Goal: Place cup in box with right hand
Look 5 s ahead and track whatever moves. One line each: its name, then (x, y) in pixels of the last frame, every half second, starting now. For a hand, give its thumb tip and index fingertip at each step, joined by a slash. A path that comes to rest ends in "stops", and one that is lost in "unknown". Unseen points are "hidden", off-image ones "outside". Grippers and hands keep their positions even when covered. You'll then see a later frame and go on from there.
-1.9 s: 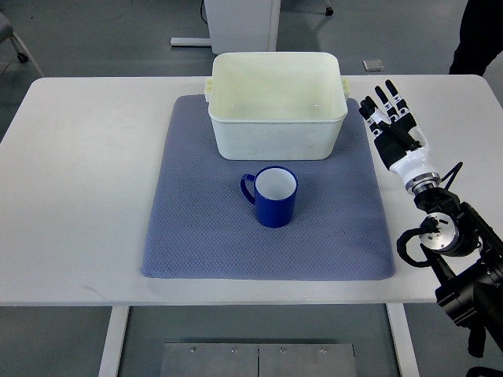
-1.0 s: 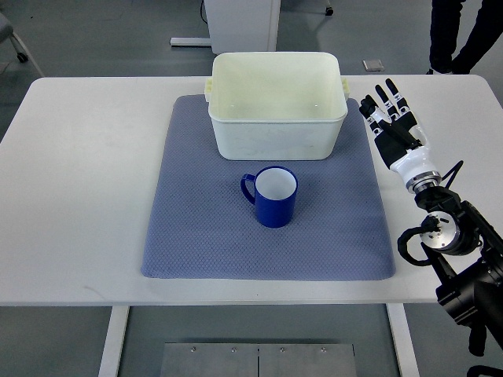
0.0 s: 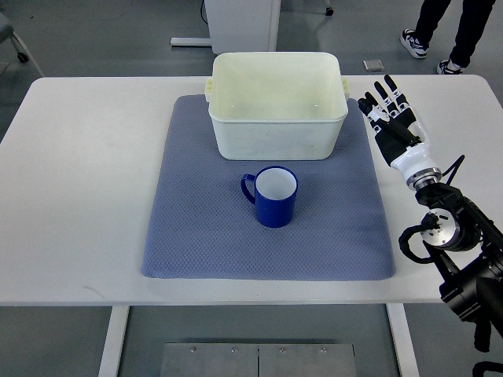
five-fingered robot hand: (362, 103)/(387, 77) (367, 99)/(393, 70) (372, 96)/(399, 63) (368, 100)/(392, 58) (346, 116)/(361, 57) (324, 132)/(331, 55) (295, 157)/(298, 80) (263, 186)/(264, 113) (263, 191)/(265, 122) (264, 198)/(266, 130) (259, 205)/(261, 137)

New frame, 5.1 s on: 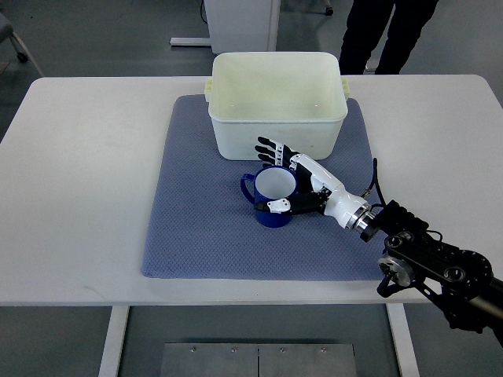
blue mug: (273, 196) (273, 195) (272, 198) (286, 183) (311, 148) (319, 100) (310, 76) (304, 77) (304, 94) (303, 113) (303, 125)
five-fingered robot hand: (257, 207)/(259, 139) (255, 211)/(259, 147) (257, 209)/(253, 166) (269, 194)/(267, 151) (294, 162)/(290, 114) (300, 112)/(298, 64) (288, 84)/(291, 39) (281, 83)/(289, 42) (281, 91)/(298, 38) (290, 88)/(315, 22) (319, 75)/(349, 9)

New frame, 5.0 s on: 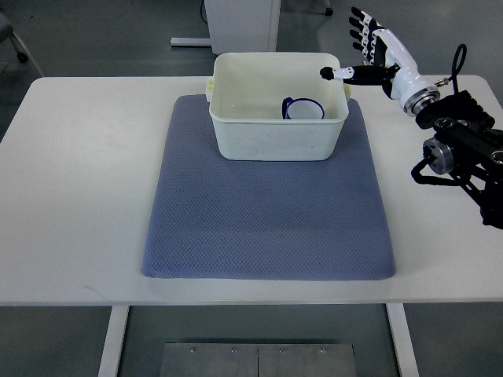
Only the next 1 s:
five-fingered robot hand: (322, 73)/(353, 9) (378, 59)/(416, 18) (385, 83)/(421, 63)

